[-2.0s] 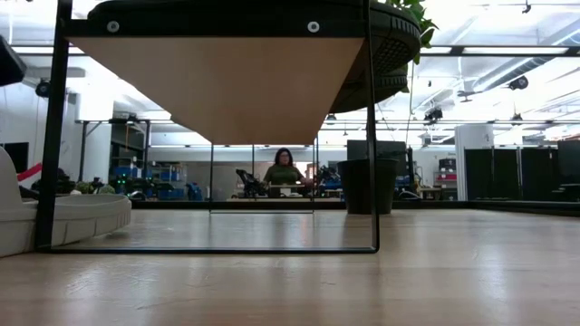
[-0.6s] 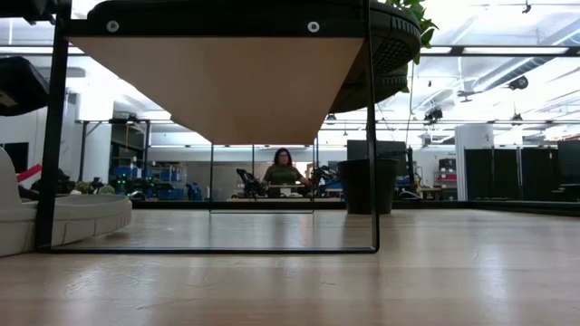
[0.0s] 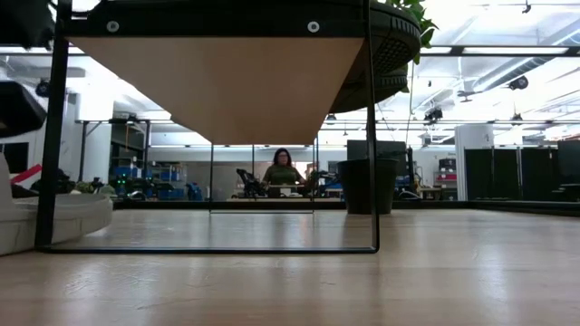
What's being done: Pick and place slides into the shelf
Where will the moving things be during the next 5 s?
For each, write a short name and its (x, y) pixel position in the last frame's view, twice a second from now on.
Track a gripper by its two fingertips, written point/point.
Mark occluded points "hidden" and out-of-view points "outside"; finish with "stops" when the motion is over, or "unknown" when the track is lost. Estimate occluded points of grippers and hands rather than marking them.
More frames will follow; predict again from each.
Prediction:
white slide sandal: (39, 215) (27, 201) (7, 148) (13, 82) (18, 16) hidden hidden hidden hidden hidden hidden

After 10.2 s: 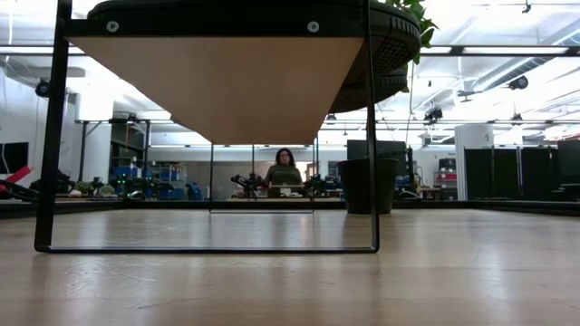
robot's left gripper: outside outside outside outside outside outside outside outside outside outside (245, 1)/(245, 1)

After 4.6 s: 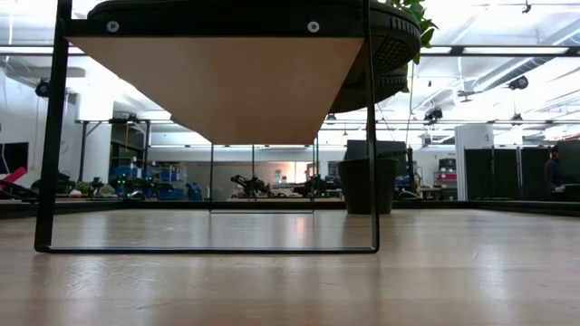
black slide sandal: (263, 25) (263, 25) (263, 25) (263, 25) (263, 25) (263, 25) (263, 25) (267, 24) (272, 23) stops
robot's left gripper: outside (245, 2)/(245, 2) outside outside outside (218, 11)/(218, 11) (222, 24)/(222, 24) (224, 30)/(224, 30) (222, 34)/(222, 34) (217, 48)/(217, 47) (209, 60)/(217, 43)

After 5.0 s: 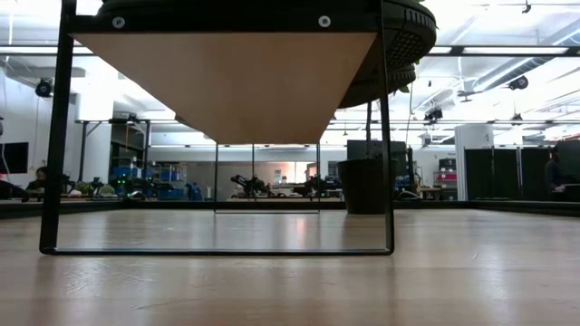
robot's left gripper: (209, 60)/(217, 43) (190, 67)/(205, 32) (190, 39)/(201, 0) outside outside (196, 11)/outside (194, 9)/outside outside outside outside outside
robot's right gripper: outside outside outside outside outside outside outside outside/(394, 8) (355, 8)/(376, 35) (349, 24)/(372, 50) (351, 32)/(374, 57)

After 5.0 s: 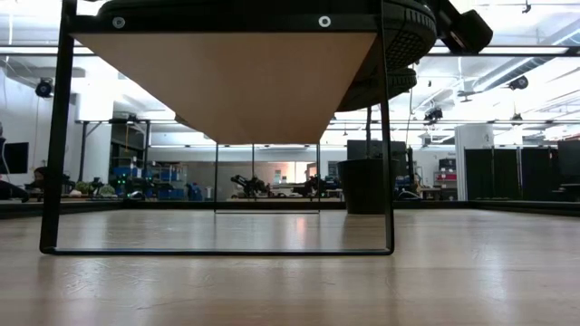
wooden shelf with black metal frame: (229, 100) (228, 100) (220, 97) (212, 94) (201, 90) (191, 86) (187, 84) stops
black slide sandal: (275, 22) (275, 22) (265, 18) (256, 15) (245, 11) (239, 7) stops
black slide sandal: (304, 78) (303, 77) (296, 69) (290, 62) (284, 57) (280, 56) (279, 55) (282, 56) (287, 60) stops
robot's right gripper: (351, 32)/(374, 57) (338, 30)/(359, 59) (342, 33)/(352, 46) (347, 33)/(347, 34) (342, 12)/(342, 13) (343, 19)/(343, 19) (345, 10)/(345, 11) outside/(355, 16) outside/(356, 0) outside outside

